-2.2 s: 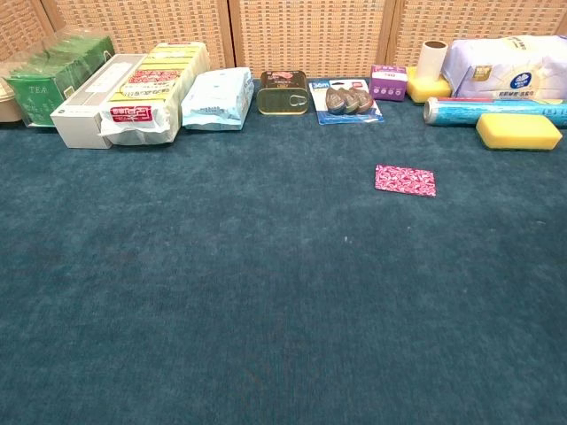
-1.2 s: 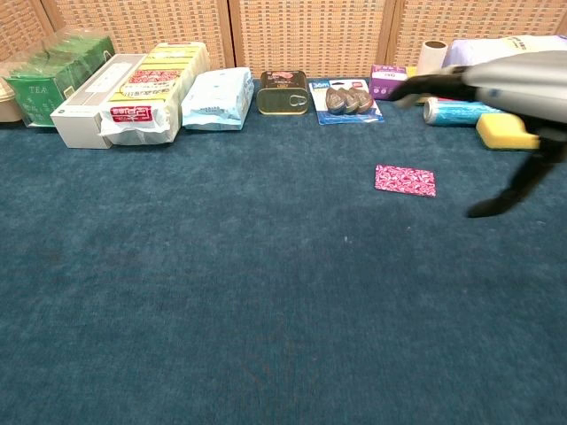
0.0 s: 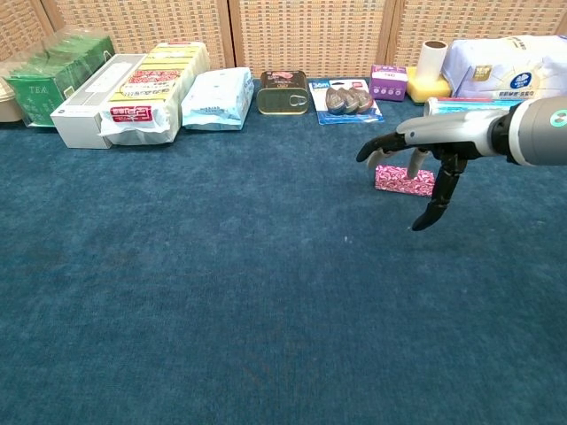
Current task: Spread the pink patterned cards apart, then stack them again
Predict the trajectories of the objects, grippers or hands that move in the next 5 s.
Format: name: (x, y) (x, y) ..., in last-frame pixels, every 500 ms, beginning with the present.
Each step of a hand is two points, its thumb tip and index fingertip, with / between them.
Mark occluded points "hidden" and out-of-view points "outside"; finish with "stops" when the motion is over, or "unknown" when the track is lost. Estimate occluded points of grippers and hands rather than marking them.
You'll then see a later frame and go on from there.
pink patterned card: (405, 180) (405, 180) (405, 180) (408, 189) (409, 217) (410, 241) (410, 241) (410, 241) (410, 241) (408, 247) (405, 251)
pink patterned card: (405, 181) (405, 181) (405, 181) (406, 182) (407, 185) (407, 185) (407, 185) (407, 185) (402, 187) (375, 207) (353, 219)
robot hand: (415, 228)/(359, 158) (440, 220)/(386, 158) (439, 222)/(385, 161) (446, 236)/(393, 178) (460, 275)/(393, 209) (470, 293)/(392, 220) (454, 231)/(388, 163) (444, 219)/(397, 165) (429, 239)/(381, 182) (409, 268)/(353, 205) (386, 281)/(327, 216)

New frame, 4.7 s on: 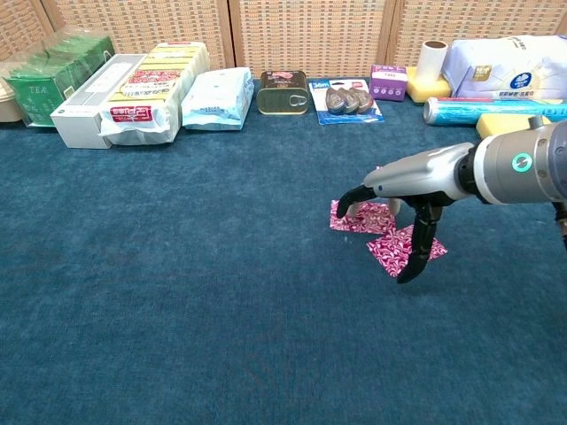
pink patterned card: (362, 217) (346, 220) (340, 216) stops
robot hand: (400, 281)/(340, 215) (376, 282)/(319, 216) (360, 243)/(304, 173) (406, 168)/(381, 110) (411, 171)/(394, 116) (409, 183)/(396, 134) (408, 189)/(398, 143) (400, 195)/(395, 151) (402, 195)/(400, 155) (405, 194)/(403, 160) (405, 195)/(401, 165)

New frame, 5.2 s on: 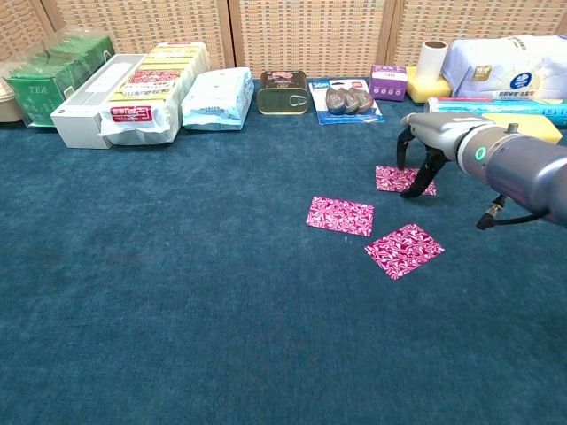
pink patterned card: (406, 181) (406, 181) (404, 182) (369, 184) (353, 201) (345, 206) (347, 214) stops
robot hand: (405, 195)/(400, 167) (407, 196)/(400, 166) (406, 197)/(399, 166) (371, 201)/(363, 167) (354, 217)/(349, 183) (345, 221)/(344, 189) (347, 229)/(347, 196) (347, 230)/(345, 197) (346, 227)/(342, 191) (347, 220)/(338, 181) (362, 239)/(331, 193)

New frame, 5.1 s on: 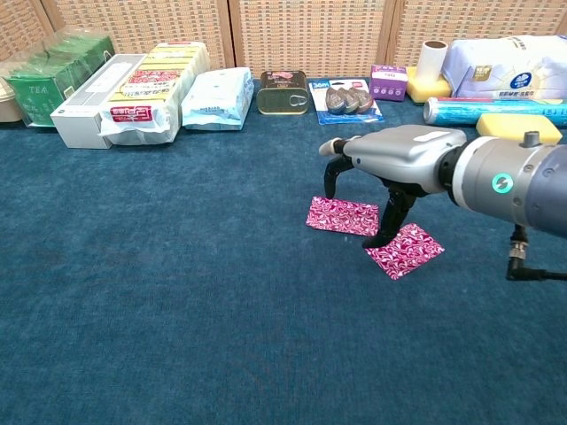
pink patterned card: (404, 251) (404, 251) (404, 251) (404, 251) (404, 251) (403, 251) (404, 251) (406, 250) (402, 232) (382, 219) (363, 211)
robot hand: (366, 244)/(330, 197) (403, 247)/(355, 201) (430, 254)/(381, 211) (432, 261)/(383, 219) (429, 264)/(385, 225) (427, 264)/(393, 228) (430, 263)/(393, 226) (431, 263)/(399, 229) (421, 246)/(395, 212) (394, 234)/(378, 201) (374, 227)/(367, 196)

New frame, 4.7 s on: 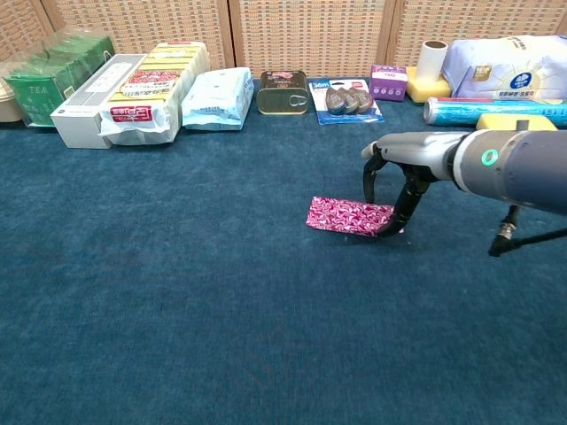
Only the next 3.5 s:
pink patterned card: (371, 219) (358, 206) (340, 211) (337, 212) stops
robot hand: (380, 233)/(369, 202) (369, 223)/(365, 192) (352, 228)/(349, 196) (349, 229)/(345, 197) (349, 231)/(347, 198) (347, 229)/(346, 197) (349, 230)/(345, 192) (369, 175)/(345, 102)

